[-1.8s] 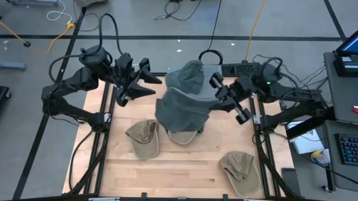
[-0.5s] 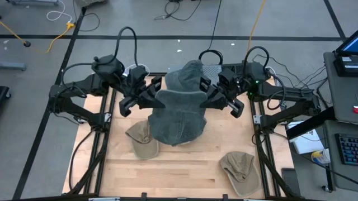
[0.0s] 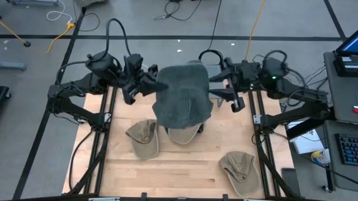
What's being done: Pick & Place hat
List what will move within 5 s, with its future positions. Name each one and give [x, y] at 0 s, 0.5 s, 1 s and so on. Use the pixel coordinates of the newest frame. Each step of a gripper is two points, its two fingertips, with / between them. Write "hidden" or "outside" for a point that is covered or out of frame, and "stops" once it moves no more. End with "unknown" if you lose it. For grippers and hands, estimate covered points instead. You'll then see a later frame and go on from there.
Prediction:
dark green baseball cap: [182, 96] [180, 64] [173, 44] [175, 41] [185, 47] [186, 49] [187, 51] [191, 53] [191, 52] [191, 65] [203, 74]
robot's left gripper: [168, 86]/[168, 86] [168, 59]/[168, 59] [156, 39]/[156, 39] [157, 50]/[157, 50] [170, 54]/[170, 54] [168, 55]/[168, 55] [169, 59]/[169, 59] [172, 61]/[172, 61] [172, 60]/[172, 60] [178, 67]/[177, 72] [160, 73]/[160, 79]
robot's right gripper: [211, 91]/[208, 81] [227, 81]/[227, 71] [222, 70]/[220, 66] [216, 65]/[212, 63] [209, 72]/[205, 70] [213, 69]/[208, 67] [214, 71]/[207, 70] [215, 75]/[208, 74] [212, 74]/[211, 74] [207, 74]/[207, 74] [212, 76]/[212, 76]

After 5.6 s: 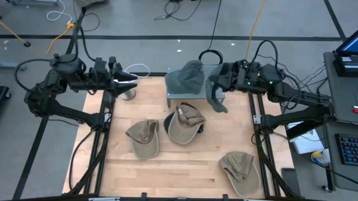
dark green baseball cap: [219, 86] [203, 79] [187, 73] [181, 71] [182, 71] [181, 72] [180, 74] [180, 75] [183, 75] [186, 75] [187, 77]
robot's left gripper: [138, 78]/[138, 84] [134, 78]/[134, 85] [135, 82]/[134, 88] [135, 82]/[134, 88] [137, 83]/[137, 89] [144, 84]/[144, 90] stops
robot's right gripper: [209, 77]/[209, 77] [200, 64]/[200, 64] [187, 51]/[187, 51] [182, 45]/[182, 45] [180, 52]/[180, 52] [179, 53]/[179, 53] [179, 60]/[179, 60] [185, 58]/[185, 58] [192, 62]/[192, 62] [198, 63]/[198, 63] [197, 76]/[198, 75]

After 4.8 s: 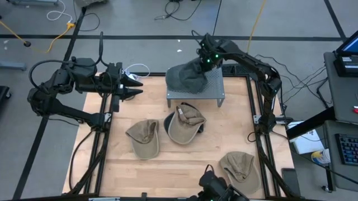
dark green baseball cap: [187, 77] [186, 78] [184, 79] [182, 80] stops
robot's right gripper: [198, 73]/[198, 73] [195, 72]/[200, 72] [202, 68]/[209, 66] [201, 78]/[205, 77] [196, 79]/[200, 78] [201, 71]/[205, 69] [204, 84]/[207, 83] [201, 102]/[204, 101] [203, 123]/[206, 123] [213, 151]/[217, 150] [222, 175]/[227, 174]

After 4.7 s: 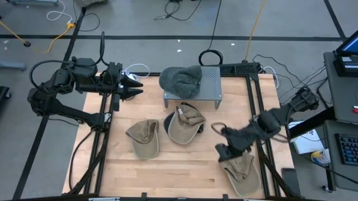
tan baseball cap: [241, 173] [241, 173] [241, 173] [241, 173] [241, 174] [240, 172] [233, 158] [227, 145] [220, 130] [211, 108] [213, 101]
robot's right gripper: [219, 163]/[223, 162] [224, 180]/[228, 179] [226, 179]/[230, 177] [231, 185]/[234, 183] [232, 183]/[235, 182] [231, 183]/[234, 182] [236, 181]/[237, 180] [232, 174]/[232, 174] [230, 138]/[230, 138] [229, 121]/[229, 121] [231, 117]/[231, 117]

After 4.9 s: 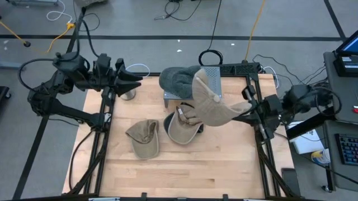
tan baseball cap: [216, 102] [201, 101] [196, 100] [192, 100] [184, 100] [180, 89] [177, 77] [176, 68] [186, 74] [189, 82] [186, 85]
robot's left gripper: [144, 79]/[142, 84] [163, 89]/[161, 94] [173, 95]/[170, 100] [172, 100]/[168, 105] [168, 105]/[168, 105] [165, 104]/[165, 105] [158, 85]/[158, 85] [156, 79]/[156, 79] [166, 83]/[166, 83] [172, 89]/[172, 89] [169, 92]/[169, 92]
robot's right gripper: [232, 117]/[232, 117] [220, 115]/[220, 114] [214, 111]/[214, 110] [210, 109]/[210, 109] [206, 100]/[205, 98] [213, 104]/[208, 100] [206, 95]/[202, 96] [209, 80]/[203, 83] [209, 82]/[204, 85] [209, 85]/[204, 88] [203, 89]/[199, 94]

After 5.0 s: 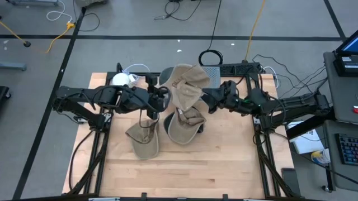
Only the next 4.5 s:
tan baseball cap: [186, 85] [202, 94] [218, 103] [217, 88] [211, 86] [209, 87] [209, 81] [208, 80] [209, 81] [210, 78]
robot's left gripper: [169, 92]/[169, 92] [169, 92]/[169, 92] [163, 92]/[163, 95] stops
robot's right gripper: [203, 89]/[199, 94] [200, 92]/[200, 93] [215, 91]/[214, 92] [221, 78]/[220, 79] [215, 72]/[215, 73] [209, 69]/[210, 70] [209, 60]/[210, 62] [205, 62]/[206, 62] [204, 65]/[204, 65] [209, 62]/[209, 62]

